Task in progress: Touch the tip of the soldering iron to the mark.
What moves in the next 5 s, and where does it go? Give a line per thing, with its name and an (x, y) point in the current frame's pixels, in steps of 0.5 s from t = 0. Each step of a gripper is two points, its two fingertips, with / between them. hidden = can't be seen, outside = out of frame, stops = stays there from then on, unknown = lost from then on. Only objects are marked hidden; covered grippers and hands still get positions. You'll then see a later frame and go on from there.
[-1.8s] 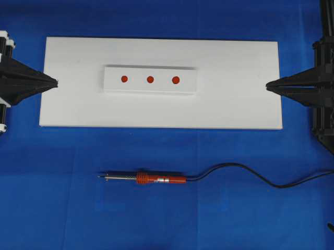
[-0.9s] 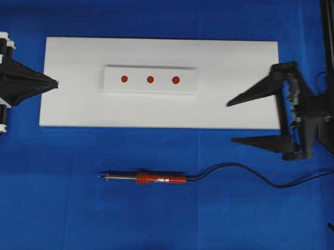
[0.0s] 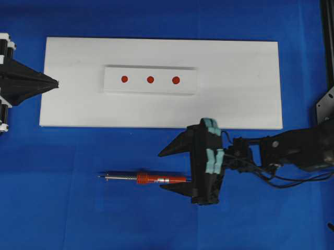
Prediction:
red-handled soldering iron: (143, 178) (143, 178) (143, 178) (146, 179) (150, 179) (154, 175) (157, 129) (161, 82) (165, 69) (171, 70) (172, 70)
robot's right gripper: (162, 189)/(163, 154) (151, 196)/(157, 164) (153, 188)/(155, 176) (154, 183)/(155, 178) (159, 182)/(159, 177) (166, 178)/(166, 173) (167, 134)/(167, 129) (171, 84)/(171, 79) (173, 71)/(174, 66) (180, 75)/(180, 71) (181, 75)/(181, 70)

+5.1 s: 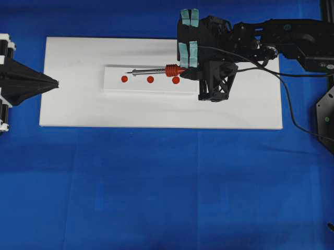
red-handled soldering iron: (172, 70) (172, 70) (171, 72) (168, 75) (166, 76) (165, 76) (165, 76) (166, 76) (166, 69) (164, 59) (181, 59)
robot's right gripper: (181, 75)/(182, 70) (181, 75)/(182, 70) (181, 76)/(181, 72) (175, 81)/(175, 77) (174, 80)/(174, 76) (174, 80)/(174, 76) (174, 80)/(174, 76) (174, 80)/(174, 76) (173, 74)/(174, 70) (171, 61)/(172, 56) (189, 64)/(189, 59)

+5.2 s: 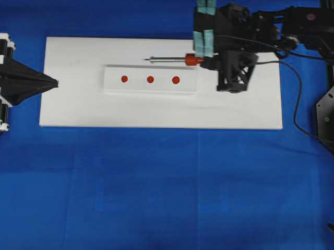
red-handled soldering iron: (192, 60) (201, 62) (201, 62) (201, 63) (200, 66) (196, 72) (193, 77) stops
robot's right gripper: (200, 66)/(201, 61) (210, 68)/(211, 63) (210, 68)/(211, 63) (210, 68)/(211, 63) (209, 70)/(210, 66) (204, 80)/(204, 76) (202, 83)/(202, 79) stops

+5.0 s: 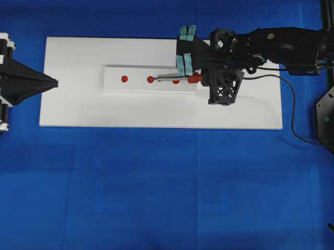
red-handled soldering iron: (193, 78) (193, 69) (196, 57) (210, 59) (229, 62) (235, 63) (233, 64) (226, 68) (222, 73) (219, 77) (218, 79)
robot's right gripper: (202, 84)/(203, 80) (201, 74)/(202, 69) (206, 62)/(206, 57) (219, 66)/(219, 61) (243, 69)/(244, 65) (243, 69)/(244, 65) (243, 69)/(244, 65) (233, 76)/(234, 71) (225, 84)/(226, 80) (226, 85)/(226, 81) (227, 86)/(228, 82)

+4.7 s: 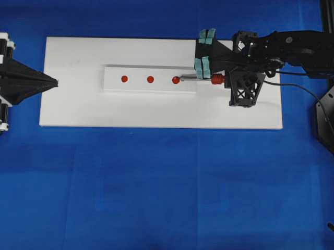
red-handled soldering iron: (218, 79) (218, 79) (219, 80) (219, 80) (221, 72) (226, 56) (232, 83) (229, 129) (200, 154) (167, 160) (145, 167)
robot's right gripper: (226, 85)/(227, 81) (227, 86)/(228, 82) (227, 87)/(228, 83) (227, 86)/(228, 82) (228, 84)/(229, 80) (237, 59)/(238, 54) (236, 77)/(237, 72) (238, 140)/(239, 135) (221, 156)/(222, 151) (165, 167)/(165, 162) (155, 170)/(156, 164)

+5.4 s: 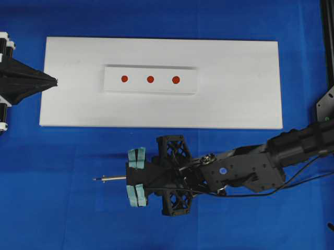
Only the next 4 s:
robot's right gripper: (151, 180)/(151, 176) (150, 182)/(150, 178) (148, 186)/(149, 175) (149, 197)/(153, 163) (158, 190)/(163, 151) (150, 137)/(158, 100) (157, 105)/(167, 68) (224, 84)/(235, 44) (278, 93)/(283, 54)

